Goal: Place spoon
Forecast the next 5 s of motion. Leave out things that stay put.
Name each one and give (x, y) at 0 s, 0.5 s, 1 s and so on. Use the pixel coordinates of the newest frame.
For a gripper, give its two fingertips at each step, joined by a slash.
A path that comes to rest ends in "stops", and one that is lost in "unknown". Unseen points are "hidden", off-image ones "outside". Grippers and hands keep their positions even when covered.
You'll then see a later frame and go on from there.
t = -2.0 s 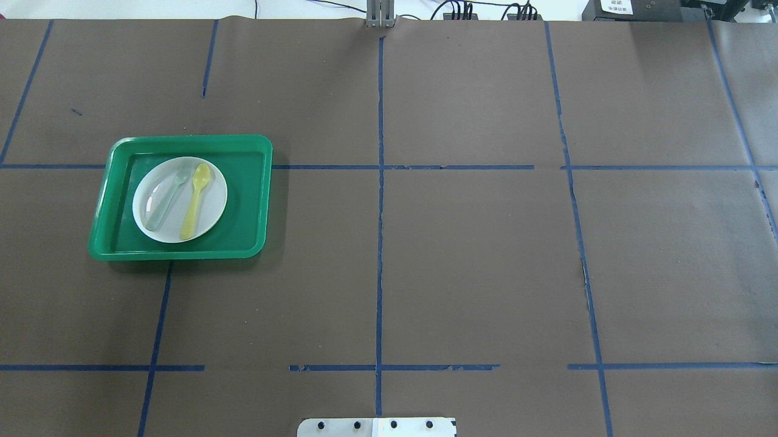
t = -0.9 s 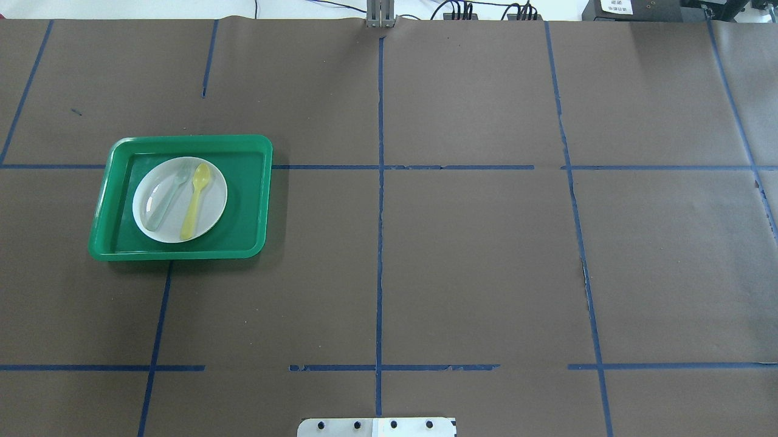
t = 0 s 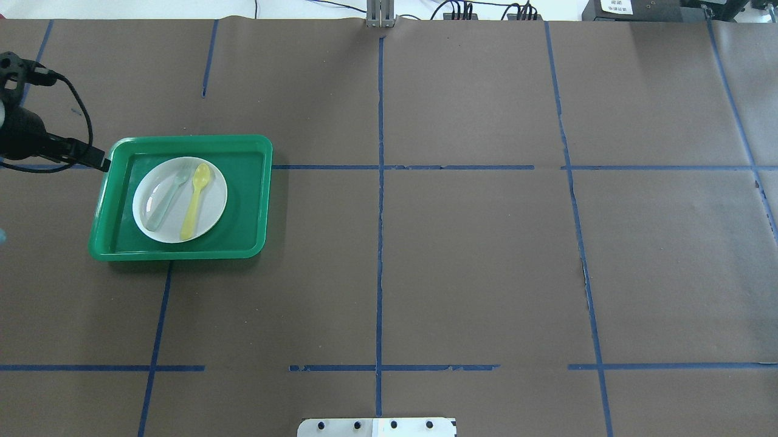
yellow plastic spoon: (196, 200) (196, 200) (196, 200) (196, 200) (196, 200) (195, 200) (195, 200) (194, 200) (192, 197) (193, 185) (216, 181)
robot's left gripper: (64, 158)/(108, 167) (126, 178)/(169, 185) (152, 197)/(193, 204) (166, 203)/(204, 209) (183, 203)/(202, 206) (182, 204)/(201, 207) (181, 205)/(200, 208) (186, 205)/(199, 207) (187, 203)/(194, 204) (182, 192)/(190, 191) (213, 181)/(221, 180)

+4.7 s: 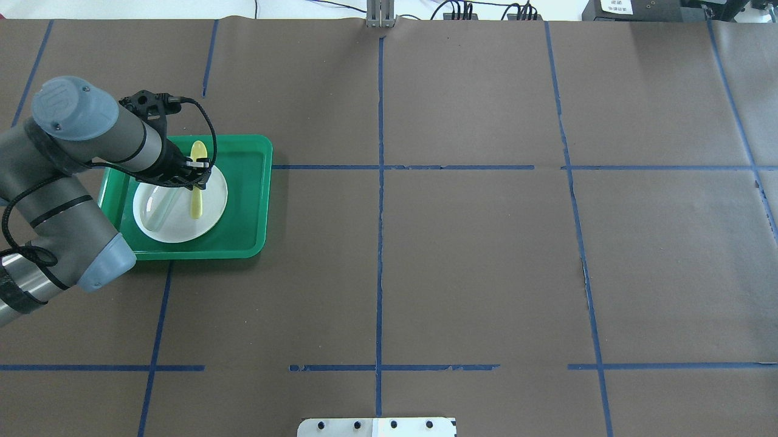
yellow plastic spoon: (198, 178) (230, 184) (239, 192) (242, 196) (244, 199) stops
robot's left gripper: (194, 185)/(202, 184) (227, 188)/(235, 187) (235, 198)/(243, 197) (239, 204)/(248, 203) (237, 206)/(253, 205) (239, 203)/(257, 201) (209, 184)/(246, 180) (127, 154)/(176, 156) outside/(17, 136) outside outside

